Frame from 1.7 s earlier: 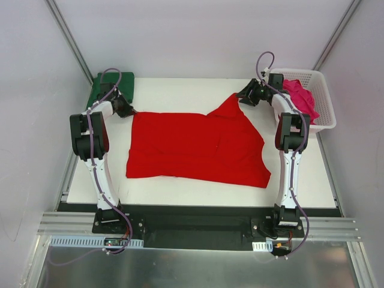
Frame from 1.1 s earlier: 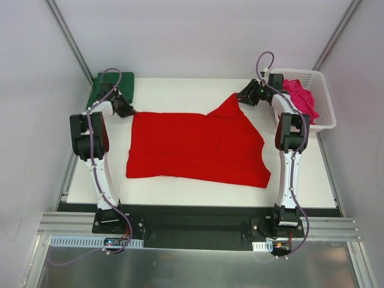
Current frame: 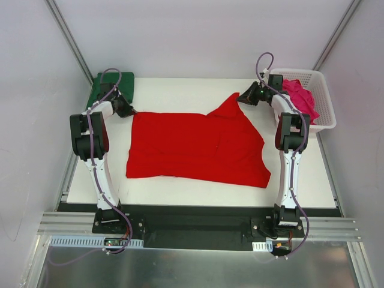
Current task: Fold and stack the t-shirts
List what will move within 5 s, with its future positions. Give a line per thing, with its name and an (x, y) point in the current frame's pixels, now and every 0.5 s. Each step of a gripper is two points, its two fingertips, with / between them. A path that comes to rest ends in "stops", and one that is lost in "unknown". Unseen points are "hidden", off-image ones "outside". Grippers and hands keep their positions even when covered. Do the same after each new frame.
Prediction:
robot's right gripper: (237, 100)/(237, 100) (238, 102)/(238, 102) (239, 98)/(240, 99) (238, 106)/(240, 108) (238, 104)/(240, 106) (237, 100)/(239, 103) (236, 104)/(239, 106) (235, 111)/(236, 112) (233, 115)/(233, 115) (230, 108)/(230, 108) (219, 119)/(219, 119)

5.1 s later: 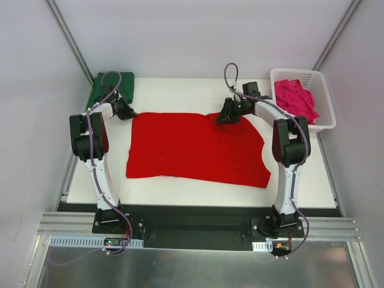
robot's right gripper: (216, 122)/(218, 123) (231, 123)/(237, 126) (233, 128)/(239, 130) (233, 129)/(240, 132) (232, 130)/(239, 133) (232, 130)/(238, 132) (232, 129)/(238, 132) (232, 130)/(237, 132) (234, 131)/(234, 131) (235, 125)/(235, 125) (240, 118)/(240, 118)

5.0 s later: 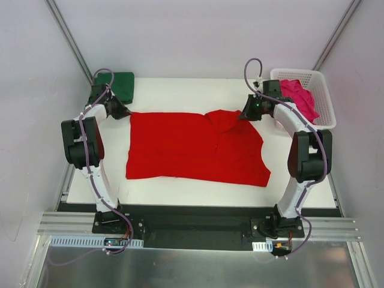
red t-shirt: (199, 146) (199, 148) (199, 149) (199, 152) (200, 156) (200, 159) stops
robot's left gripper: (131, 112)/(131, 112) (129, 113)/(129, 112) (128, 114)/(129, 113) (127, 115)/(127, 115) (126, 123)/(127, 123) (128, 132)/(128, 132) (130, 140)/(130, 140) (132, 146)/(132, 146) (132, 149)/(132, 148) (131, 149)/(131, 149) (129, 153)/(131, 150)
robot's right gripper: (239, 118)/(239, 118) (249, 113)/(249, 113) (255, 115)/(255, 115) (259, 125)/(259, 125) (262, 134)/(262, 134) (263, 145)/(263, 145) (262, 150)/(262, 150) (260, 157)/(260, 157) (261, 168)/(261, 168) (261, 175)/(261, 175) (261, 175)/(261, 175)

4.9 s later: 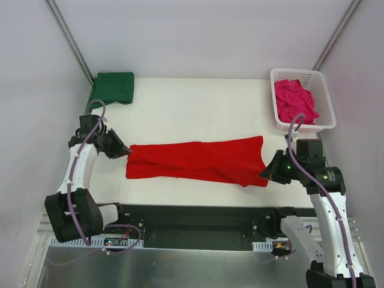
robot's left gripper: (130, 151)/(131, 151) (121, 162)/(136, 148) (121, 148)/(135, 135) (122, 144)/(135, 130) (137, 138)/(138, 137) (154, 143)/(155, 143) (156, 146)/(156, 146) (158, 147)/(158, 147) (157, 157)/(158, 157) (157, 161)/(157, 160) (158, 155)/(158, 155)
robot's right gripper: (261, 175)/(261, 175) (260, 174)/(260, 174) (262, 178)/(262, 178) (258, 181)/(270, 185) (256, 173)/(256, 173) (242, 158)/(242, 158) (235, 149)/(235, 149) (235, 150)/(235, 150) (233, 161)/(233, 161) (232, 164)/(232, 164) (233, 152)/(233, 152)

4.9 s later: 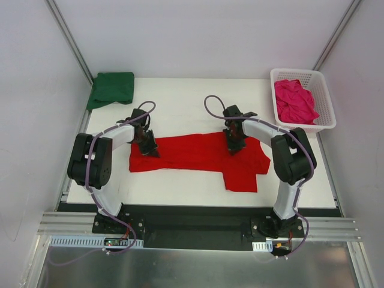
robot's left gripper: (158, 156)/(158, 156) (151, 150)/(159, 147) (167, 143)/(186, 143) (207, 168)/(214, 168) (222, 181)/(228, 182) (223, 184)/(228, 184) (224, 182)/(230, 182) (224, 179)/(228, 180) (224, 179)/(228, 179) (224, 178)/(228, 179) (224, 179)/(225, 179)
robot's right gripper: (233, 153)/(233, 153) (233, 147)/(236, 146) (244, 152)/(253, 151) (246, 178)/(255, 180) (248, 181)/(257, 185) (252, 182)/(261, 186) (252, 183)/(260, 187) (251, 182)/(259, 186) (250, 181)/(259, 185) (250, 180)/(258, 184) (253, 181)/(255, 182)

